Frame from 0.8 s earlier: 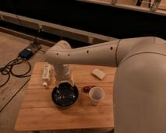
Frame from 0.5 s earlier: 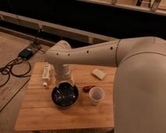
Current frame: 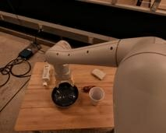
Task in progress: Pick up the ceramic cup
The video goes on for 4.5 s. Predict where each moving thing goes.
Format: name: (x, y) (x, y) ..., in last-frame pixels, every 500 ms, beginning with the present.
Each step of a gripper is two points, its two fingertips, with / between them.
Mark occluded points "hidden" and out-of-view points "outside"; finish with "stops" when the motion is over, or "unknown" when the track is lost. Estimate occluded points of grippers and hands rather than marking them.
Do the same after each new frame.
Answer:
translucent plastic cup: (96, 95) (96, 95) (96, 95) (96, 95) (96, 95) (96, 95) (96, 95) (96, 95) (96, 95) (93, 96)
robot's right gripper: (58, 88)/(75, 86) (58, 88)/(75, 86) (58, 88)/(75, 86) (58, 88)/(75, 86) (58, 88)/(75, 86) (69, 87)/(85, 85) (78, 91)/(94, 90) (81, 96)/(96, 96) (83, 95)/(95, 95) (86, 96)/(88, 96)

